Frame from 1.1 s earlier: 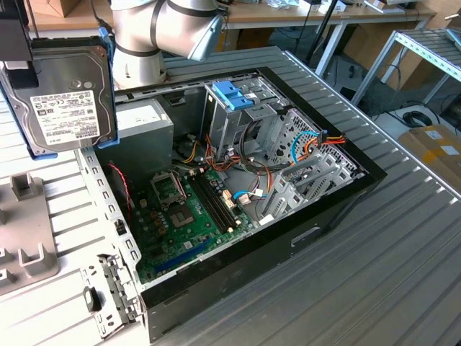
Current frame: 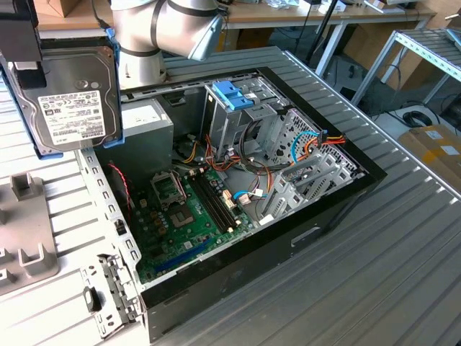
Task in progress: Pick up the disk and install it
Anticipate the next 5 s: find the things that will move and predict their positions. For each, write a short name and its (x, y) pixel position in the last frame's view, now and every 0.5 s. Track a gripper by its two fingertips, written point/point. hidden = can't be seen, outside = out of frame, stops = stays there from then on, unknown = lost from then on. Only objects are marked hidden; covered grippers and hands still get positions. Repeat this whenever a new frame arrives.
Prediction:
hard disk in blue caddy: (68, 98) (70, 98) (72, 98) (75, 97) (77, 97) (79, 97) (81, 97) (83, 97) (85, 97) stops
black robot gripper: (33, 86)/(35, 78) (36, 86)/(37, 77) (39, 86)/(40, 77) (41, 85)/(42, 77) (44, 85)/(45, 76) (47, 85)/(47, 76) (49, 85)/(50, 76) (51, 85)/(52, 76) (53, 85)/(54, 76) (55, 85)/(55, 76) (57, 85)/(57, 76)

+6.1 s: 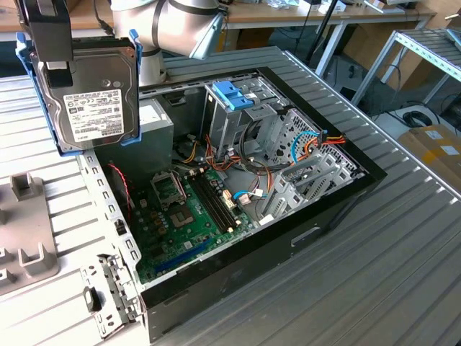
hard disk in blue caddy: (91, 97) (93, 97) (94, 97) (96, 97) (98, 98) (101, 98) (104, 98) (106, 98) (109, 97) (110, 98) (112, 101)
black robot gripper: (61, 85)/(61, 76) (63, 85)/(63, 76) (64, 85)/(64, 76) (66, 85)/(66, 77) (69, 86)/(69, 77) (73, 86)/(72, 78) (76, 87)/(75, 78) (78, 87)/(78, 78) (81, 87)/(80, 78) (82, 87)/(81, 79) (84, 90)/(83, 81)

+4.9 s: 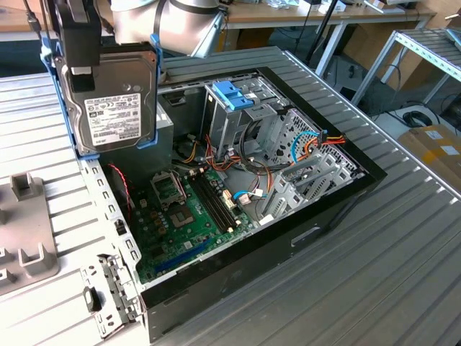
hard disk in blue caddy: (112, 100) (113, 102) (113, 104) (114, 105) (115, 106) (116, 108) (117, 109) (117, 110) (118, 112) stops
black robot gripper: (84, 89)/(83, 81) (85, 92)/(84, 83) (86, 93)/(85, 85) (87, 95)/(86, 86) (87, 96)/(87, 88) (88, 98)/(87, 89) (89, 99)/(88, 91) (90, 101)/(89, 92) (91, 103)/(89, 94) stops

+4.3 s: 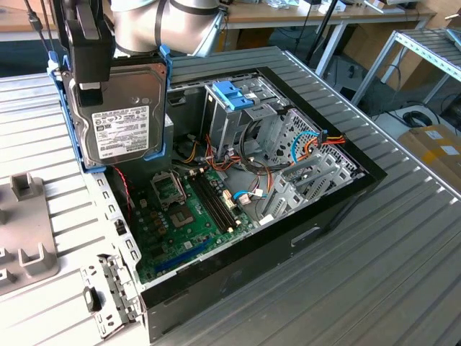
hard disk in blue caddy: (119, 113) (119, 114) (120, 115) (121, 116) (121, 118) (123, 119) (124, 121) (125, 123) (126, 125) (129, 129) (132, 131)
black robot gripper: (91, 104)/(90, 95) (92, 105)/(91, 96) (93, 106)/(91, 98) (93, 108)/(92, 99) (94, 109)/(93, 100) (96, 111)/(94, 102) (97, 113)/(95, 104) (98, 115)/(97, 106) (100, 118)/(98, 109) (102, 122)/(100, 113) (106, 124)/(103, 116)

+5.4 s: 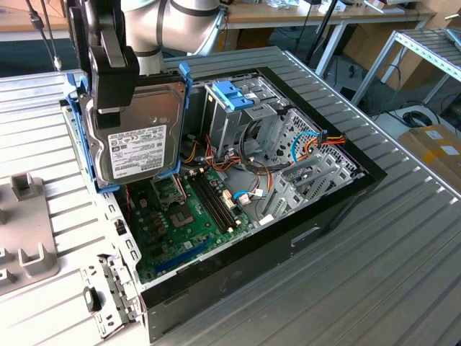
hard disk in blue caddy: (135, 133) (141, 132) (146, 132) (150, 132) (153, 132) (156, 131) (160, 131) (162, 131) (165, 131) (168, 131) (171, 131)
black robot gripper: (109, 126)/(107, 118) (116, 126)/(113, 117) (122, 125)/(119, 117) (126, 125)/(123, 116) (129, 125)/(126, 116) (133, 125)/(130, 116) (137, 125)/(134, 116) (140, 124)/(137, 116) (144, 124)/(140, 116) (147, 124)/(143, 115) (150, 124)/(145, 115)

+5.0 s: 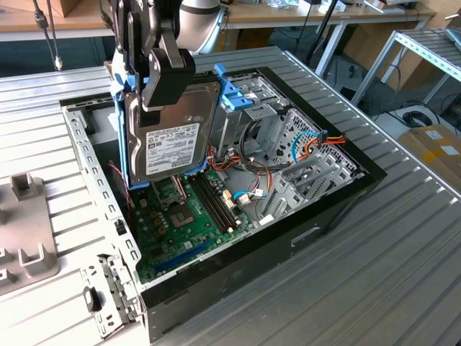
hard disk in blue caddy: (171, 131) (173, 131) (175, 131) (177, 130) (178, 130) (180, 130) (182, 131) (184, 131) (187, 131) stops
black robot gripper: (150, 124)/(145, 115) (152, 124)/(148, 115) (155, 124)/(151, 115) (157, 124)/(152, 115) (159, 124)/(155, 115) (161, 124)/(156, 115) (164, 124)/(159, 115) (166, 124)/(161, 116) (169, 125)/(163, 116) stops

